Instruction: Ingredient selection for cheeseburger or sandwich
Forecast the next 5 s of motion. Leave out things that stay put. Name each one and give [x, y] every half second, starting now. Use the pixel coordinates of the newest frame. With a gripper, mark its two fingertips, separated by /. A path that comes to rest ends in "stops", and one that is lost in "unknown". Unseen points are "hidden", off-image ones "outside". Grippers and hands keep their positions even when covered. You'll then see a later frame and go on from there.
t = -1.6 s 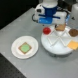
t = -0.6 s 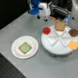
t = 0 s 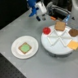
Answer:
gripper: [40, 21]/[44, 21] [40, 24]/[44, 22] [41, 26]/[44, 24] [42, 27]/[45, 25] [43, 27]/[47, 24] [44, 27]/[47, 23] [45, 27]/[47, 23] [45, 28]/[47, 23] [45, 29]/[47, 25] [44, 29]/[47, 25] [45, 30]/[47, 25]

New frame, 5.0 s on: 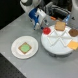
red tomato slice: [47, 31] [47, 31] [47, 31] [47, 31] [47, 31] [44, 28] [40, 25] [32, 25] [25, 29] [21, 35] [20, 39]
gripper: [45, 30]/[47, 25] [45, 30]/[48, 25] [45, 30]/[48, 26] [46, 29]/[47, 28] [46, 29]/[46, 29] [44, 27]/[44, 26] [39, 23]/[39, 23] [31, 23]/[31, 23] [24, 26]/[24, 26] [20, 34]/[20, 34] [19, 38]/[19, 38]

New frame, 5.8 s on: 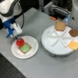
red tomato slice: [20, 43] [21, 43] [22, 44] [22, 45] [23, 45] [23, 46] [24, 46] [25, 46] [26, 48] stops
gripper: [19, 41]/[20, 41] [20, 42]/[20, 42] [20, 42]/[21, 42] [21, 43]/[22, 43] [22, 44]/[23, 44] [23, 44]/[23, 44] [23, 44]/[24, 44] [23, 44]/[24, 44] [22, 44]/[25, 44] [21, 44]/[26, 44] [21, 42]/[25, 42]

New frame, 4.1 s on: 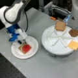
gripper: [22, 44]/[25, 44] [21, 44]/[26, 44] [21, 41]/[26, 41] [23, 37]/[29, 39] [29, 31]/[35, 34] [38, 26]/[46, 29] [47, 26]/[56, 30] [52, 28]/[62, 32] [53, 29]/[62, 33] [55, 30]/[64, 35] [54, 31]/[63, 36]

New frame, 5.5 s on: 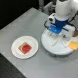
gripper: [55, 32]/[64, 37] [55, 33]/[64, 37] [55, 33]/[64, 38] [55, 34]/[64, 39] [55, 34]/[64, 39] [55, 34]/[64, 39] [55, 34]/[64, 39] [56, 34]/[65, 39] [56, 35]/[65, 39] [56, 35]/[65, 39] [55, 35]/[65, 39]

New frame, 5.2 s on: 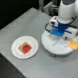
plain bread slice: hidden hidden hidden hidden hidden hidden hidden [53, 27] [52, 27] [50, 28] [49, 28]
yellow cheese slice: [74, 45] [74, 45] [74, 44] [75, 43] [75, 42] [75, 41] [75, 40] [76, 39] [75, 38] [75, 36] [75, 35]
gripper: [55, 35]/[65, 39] [55, 35]/[65, 39] [55, 35]/[65, 38] [55, 36]/[66, 38] [55, 36]/[66, 38] [55, 36]/[66, 37] [56, 37]/[67, 37] [56, 37]/[67, 36] [56, 37]/[67, 36] [56, 37]/[67, 35] [56, 38]/[66, 34]

